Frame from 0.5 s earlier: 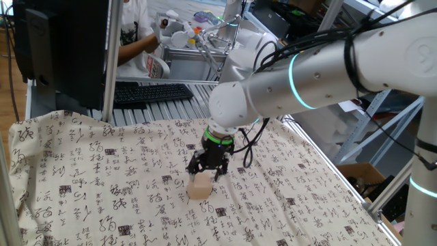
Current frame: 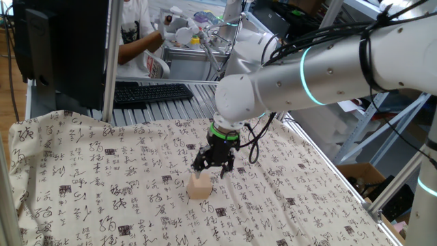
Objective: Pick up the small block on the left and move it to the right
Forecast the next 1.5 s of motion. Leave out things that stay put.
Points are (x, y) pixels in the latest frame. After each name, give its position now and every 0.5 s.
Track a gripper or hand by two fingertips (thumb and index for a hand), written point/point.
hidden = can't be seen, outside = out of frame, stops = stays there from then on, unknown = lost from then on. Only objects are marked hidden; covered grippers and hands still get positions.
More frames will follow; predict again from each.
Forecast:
operator's hand: (169, 17)/(171, 21) (177, 17)/(179, 21) (181, 17)/(183, 21) (183, 17)/(184, 21)
gripper: (199, 178)/(221, 178) (211, 176)/(231, 175) (222, 176)/(236, 176) (228, 177)/(229, 176)

